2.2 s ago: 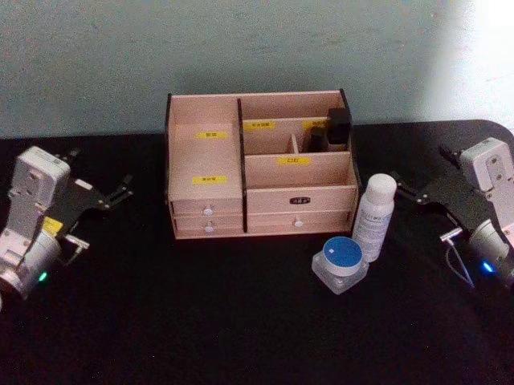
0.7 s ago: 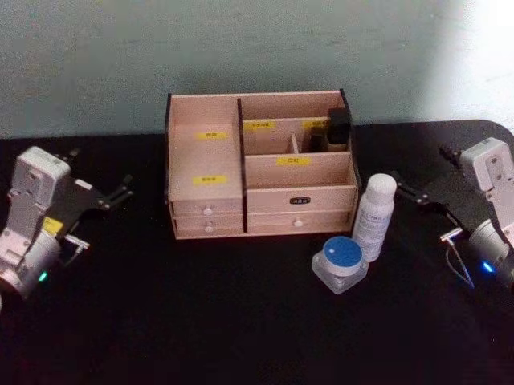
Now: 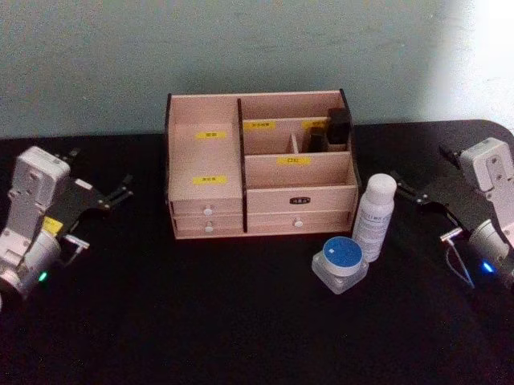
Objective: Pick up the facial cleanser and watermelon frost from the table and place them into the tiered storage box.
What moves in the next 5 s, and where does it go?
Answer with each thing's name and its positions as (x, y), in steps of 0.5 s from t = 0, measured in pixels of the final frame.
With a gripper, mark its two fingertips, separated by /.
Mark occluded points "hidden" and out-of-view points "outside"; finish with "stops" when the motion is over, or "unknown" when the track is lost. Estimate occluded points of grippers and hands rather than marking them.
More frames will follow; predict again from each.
robot's right gripper: (396, 172)/(442, 146) (396, 172)/(442, 146) (398, 181)/(444, 154) (415, 204)/(461, 175) (400, 244)/(442, 211) (381, 240)/(424, 215) (364, 229)/(407, 206) (353, 218)/(396, 195) (350, 215)/(393, 192) (353, 213)/(390, 193) (358, 210)/(384, 196)

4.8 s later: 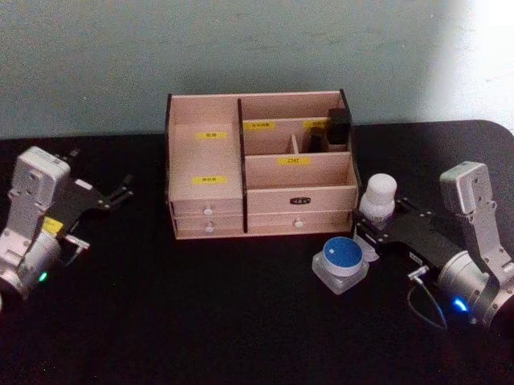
white cleanser bottle: (373, 218) (375, 217) (385, 192) (378, 159) (341, 129) (312, 109) (297, 103) (287, 102) (282, 108) (281, 118) (279, 129)
robot's right gripper: (358, 210)/(384, 196) (359, 209)/(385, 195) (369, 183)/(396, 168) (359, 149)/(386, 132) (323, 122)/(348, 105) (295, 102)/(320, 87) (280, 96)/(305, 82) (270, 95)/(294, 81) (265, 93)/(289, 79) (263, 104)/(287, 90) (264, 123)/(287, 109)

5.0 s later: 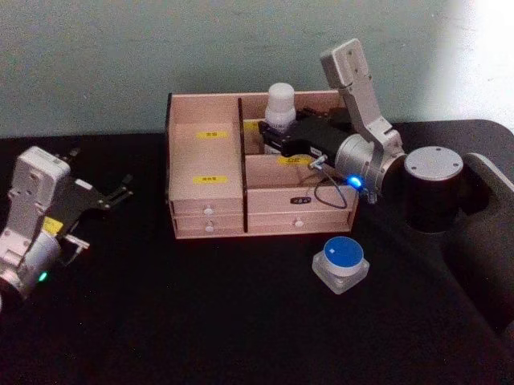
robot's right gripper: (264, 123)/(287, 109) (264, 129)/(287, 115) (261, 132)/(292, 112) (259, 130)/(297, 107) (266, 120)/(306, 96) (290, 158)/(328, 130) (306, 202)/(342, 171) (319, 230)/(354, 198) (322, 246)/(355, 212) (325, 254)/(359, 221) (326, 260)/(359, 227)

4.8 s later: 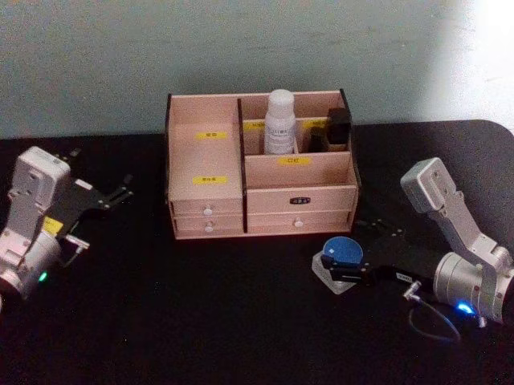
clear jar with blue lid: (341, 265) (341, 265) (341, 265) (341, 265) (341, 265) (338, 253) (335, 238) (308, 200) (279, 163) (250, 143) (225, 132)
robot's right gripper: (325, 257)/(358, 223) (325, 263)/(358, 230) (323, 266)/(356, 234) (323, 267)/(356, 234) (327, 261)/(351, 238) (327, 260)/(351, 237) (322, 236)/(347, 211) (300, 191)/(326, 167) (266, 159)/(292, 135) (234, 136)/(260, 113) (210, 128)/(236, 105)

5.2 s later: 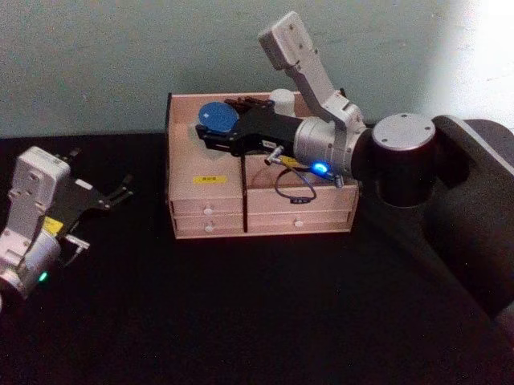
clear jar with blue lid: (217, 129) (210, 137) (209, 145) stops
robot's right gripper: (201, 126)/(226, 103) (194, 134)/(219, 113) (193, 143)/(217, 122) (193, 145)/(217, 124) (190, 150)/(223, 121) (190, 150)/(223, 121) (196, 126)/(231, 96) (259, 79)/(302, 53) (360, 77)/(410, 64) (383, 127)/(431, 116) (372, 156)/(418, 144)

